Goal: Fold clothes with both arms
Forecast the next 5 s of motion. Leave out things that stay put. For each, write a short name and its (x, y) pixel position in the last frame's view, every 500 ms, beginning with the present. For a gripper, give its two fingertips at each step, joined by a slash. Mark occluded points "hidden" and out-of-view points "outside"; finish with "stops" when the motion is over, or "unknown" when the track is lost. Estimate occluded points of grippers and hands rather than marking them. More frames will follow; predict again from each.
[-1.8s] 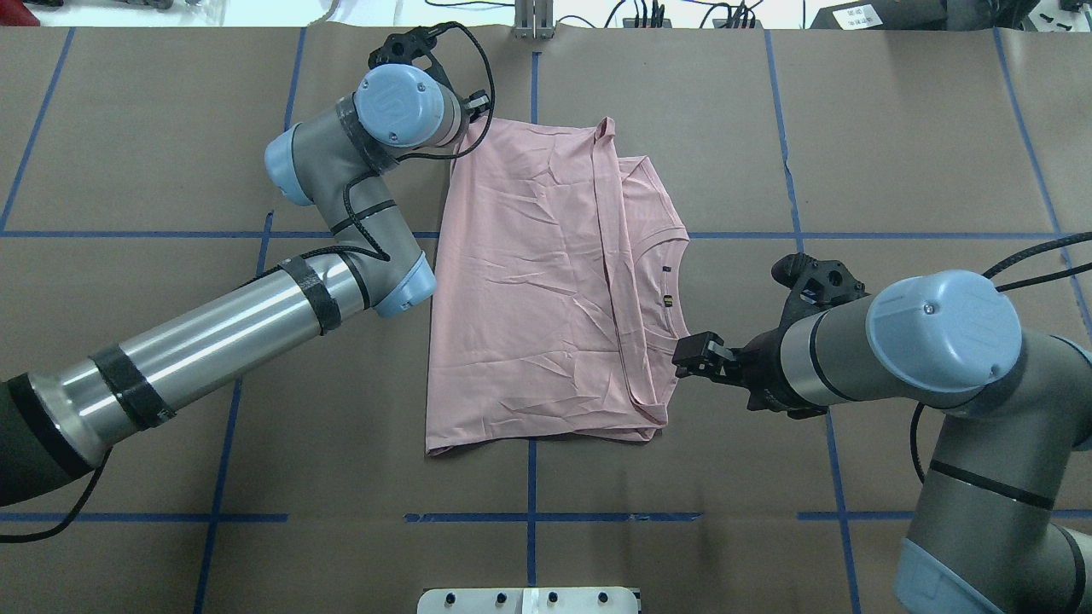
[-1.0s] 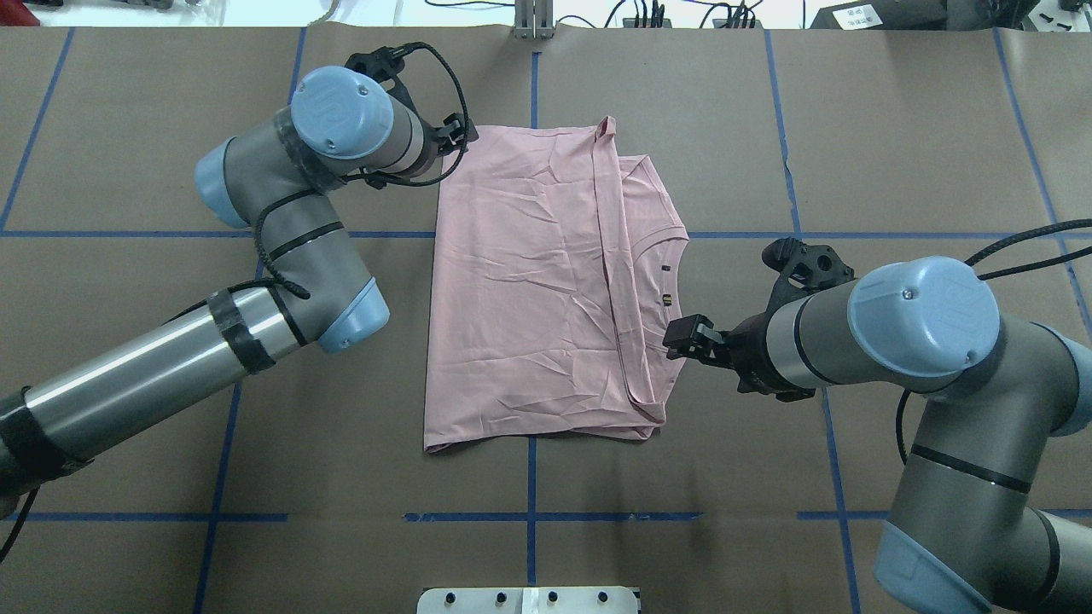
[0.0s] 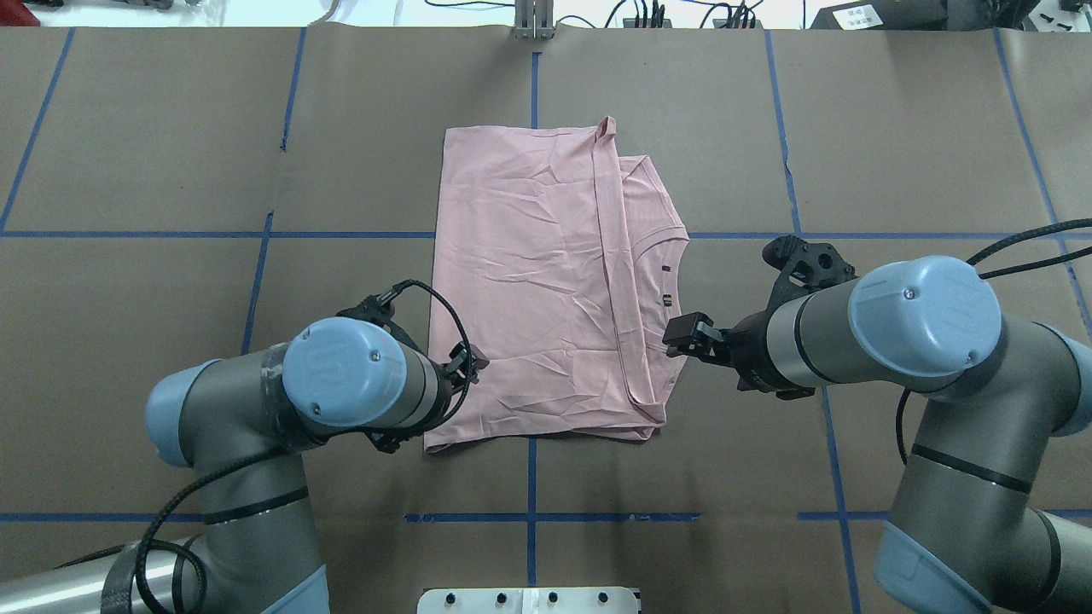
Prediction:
robot's left gripper: (421, 439)/(470, 392) (410, 452)/(456, 407) (407, 464)/(451, 420) (418, 459)/(446, 433) (434, 448)/(436, 445) (434, 441)/(435, 440) (433, 431)/(433, 430) stops
robot's right gripper: (672, 350)/(737, 381) (672, 350)/(737, 380) (673, 347)/(738, 377) (674, 345)/(739, 376) (675, 342)/(740, 373) (674, 346)/(738, 377) (649, 385)/(710, 415) (624, 391)/(679, 425) stops

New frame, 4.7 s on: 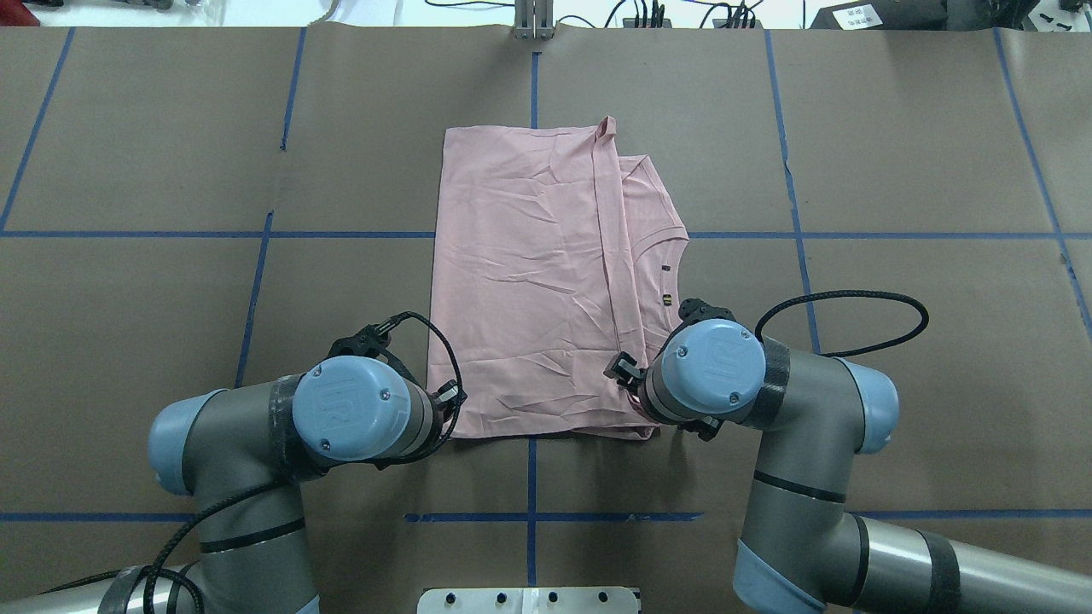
pink shirt: (549, 287) (549, 287) (549, 287) (549, 287) (549, 291) (546, 324) (546, 318) (546, 312) (546, 305) (547, 288) (548, 270)
robot's left gripper: (433, 426)/(434, 426) (433, 426)/(434, 426) (432, 426)/(433, 426) (433, 426)/(433, 426) (433, 427)/(434, 426) (424, 472)/(425, 471) (401, 523)/(402, 522) (402, 407)/(403, 407) (419, 344)/(420, 344) (420, 266)/(421, 266) (395, 184)/(409, 174)
robot's right gripper: (626, 386)/(680, 421) (627, 390)/(677, 423) (636, 402)/(660, 417) (642, 404)/(647, 407) (636, 399)/(640, 401) (634, 434)/(638, 437) (635, 466)/(639, 468) (628, 388)/(632, 390) (629, 300)/(633, 301) (612, 232)/(616, 234) (609, 161)/(625, 170)

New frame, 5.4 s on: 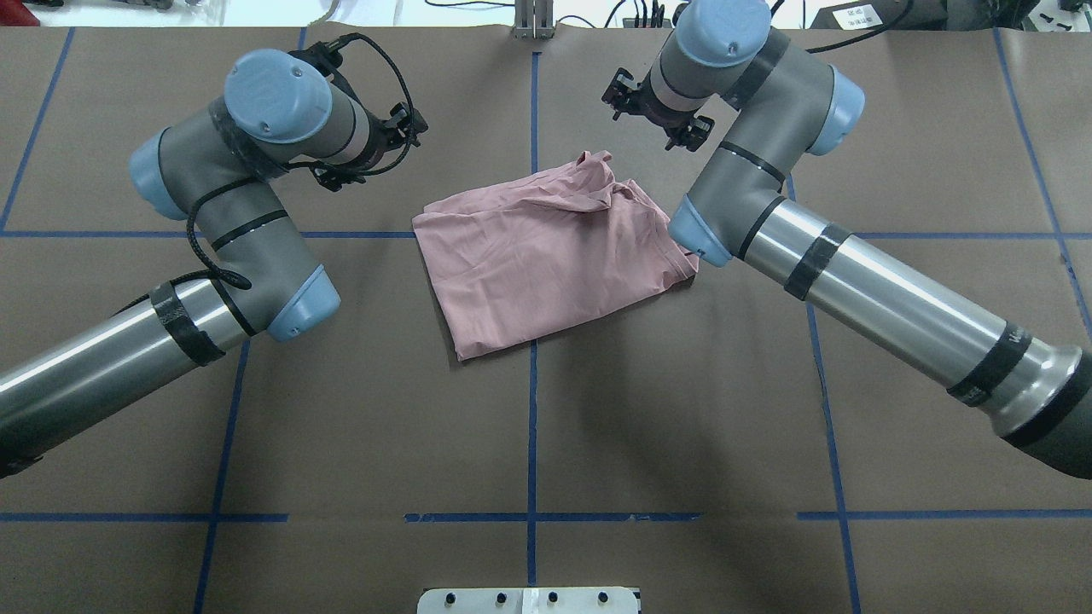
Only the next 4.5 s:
robot's left gripper: (365, 172)/(410, 143) (299, 150)/(356, 122) (89, 97)/(165, 96) outside outside outside outside stops
robot's right gripper: (622, 117)/(666, 142) (704, 68)/(762, 88) (939, 78)/(1009, 72) outside outside outside outside outside stops

